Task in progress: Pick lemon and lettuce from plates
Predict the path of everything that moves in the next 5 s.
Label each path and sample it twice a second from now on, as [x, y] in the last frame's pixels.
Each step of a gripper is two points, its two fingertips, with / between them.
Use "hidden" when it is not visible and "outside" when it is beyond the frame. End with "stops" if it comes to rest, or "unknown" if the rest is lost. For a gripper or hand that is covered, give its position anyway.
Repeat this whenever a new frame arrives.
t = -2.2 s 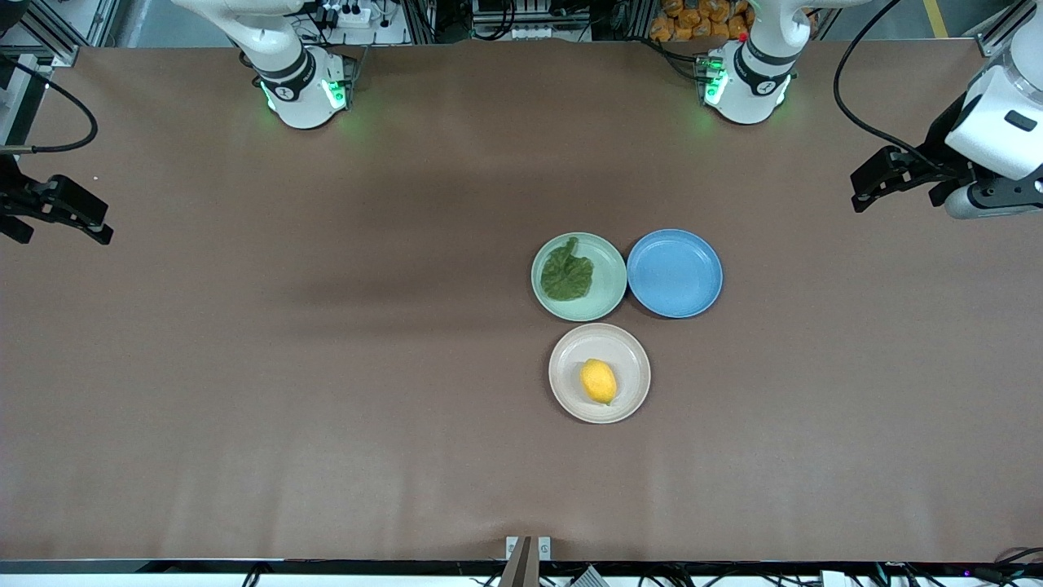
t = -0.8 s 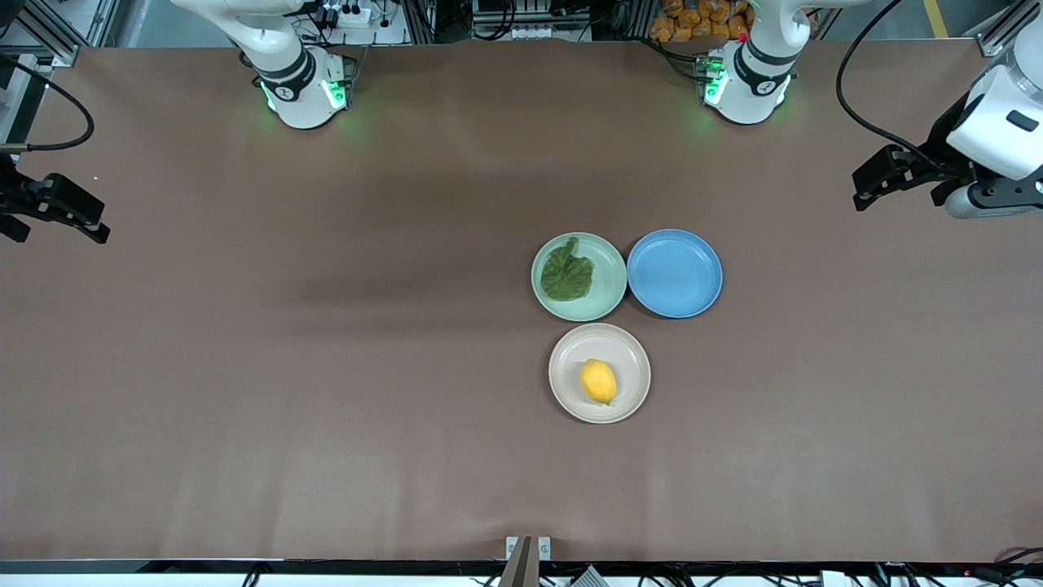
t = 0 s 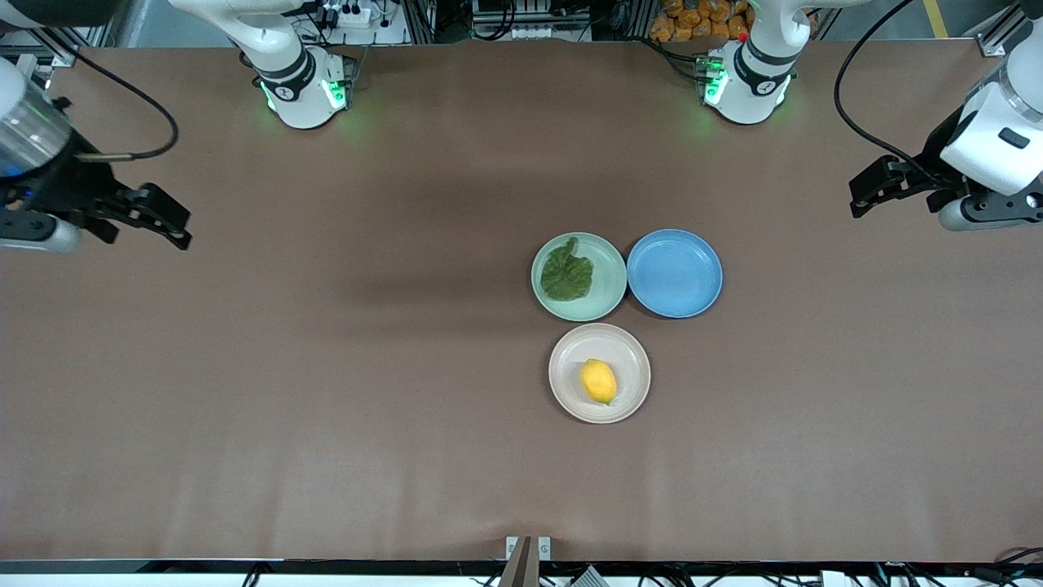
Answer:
green lettuce leaf: [567, 272] [567, 272] [567, 272] [567, 272] [567, 272] [567, 272] [567, 272] [567, 272] [566, 278] [555, 289] [468, 303]
robot's left gripper: [856, 212]/[926, 207] [852, 214]/[921, 209] [851, 215]/[919, 210] [849, 216]/[917, 211] [847, 216]/[915, 212] [844, 218]/[913, 214] [843, 220]/[911, 215] [843, 221]/[910, 216] [837, 227]/[904, 222] [796, 280]/[856, 277] [770, 340]/[824, 331]
robot's right gripper: [117, 237]/[184, 243] [263, 246]/[322, 260] [335, 257]/[389, 277] [384, 263]/[434, 284] [454, 264]/[500, 285] [520, 260]/[559, 278] [546, 260]/[578, 272] [546, 263]/[574, 272] [555, 266]/[567, 269] [562, 277]/[563, 277] [500, 281]/[501, 281]

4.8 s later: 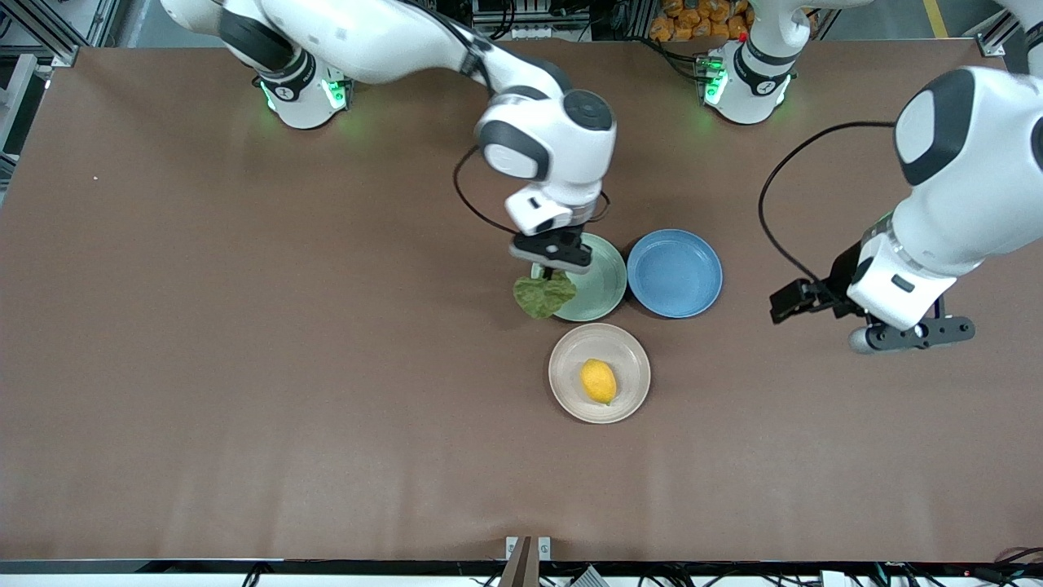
green lettuce leaf: [543, 293] [371, 314] [243, 339] [214, 357] [230, 366] [244, 373] stops
yellow lemon: [598, 382] [598, 382] [598, 382] [593, 385] [584, 390] [577, 395] [577, 395] [580, 396] [634, 402] [694, 408] hidden
robot's left gripper: [777, 318]/[833, 312] [730, 366]/[780, 355] [637, 381]/[683, 369] [594, 393]/[636, 381] [575, 395]/[615, 384] [565, 388]/[605, 379] [560, 383]/[600, 374] [563, 383]/[590, 378] [565, 392]/[592, 387] [661, 397]/[689, 385] [767, 373]/[796, 362]
robot's right gripper: [545, 276]/[545, 276] [389, 291]/[389, 291] [205, 322]/[206, 322] [218, 350]/[219, 350] [218, 364]/[235, 368] [137, 352]/[189, 361] [80, 306]/[142, 312] [46, 256]/[114, 262] [15, 242]/[87, 249] [13, 252]/[85, 258] [26, 261]/[97, 265]

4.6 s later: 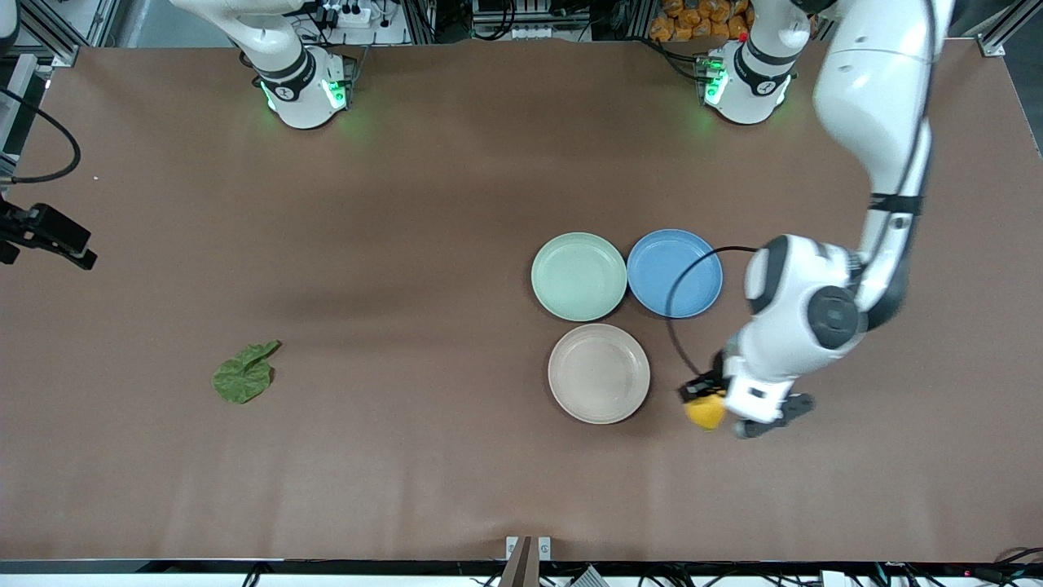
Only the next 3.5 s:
yellow lemon: [706, 409] hidden hidden hidden hidden [859, 341] [859, 345] [864, 350]
robot's left gripper: [687, 395]/[715, 383] [782, 369]/[811, 359] [807, 363]/[846, 349] [799, 354]/[842, 340] [811, 311]/[860, 299] [844, 290]/[901, 281] [885, 234]/[953, 229] [875, 235]/[943, 230]
robot's right gripper: [17, 257]/[89, 263] [32, 258]/[104, 261] [41, 258]/[114, 259] [80, 278]/[144, 276] [46, 252]/[115, 252] [43, 233]/[114, 233] [50, 239]/[120, 239] [62, 229]/[129, 229]

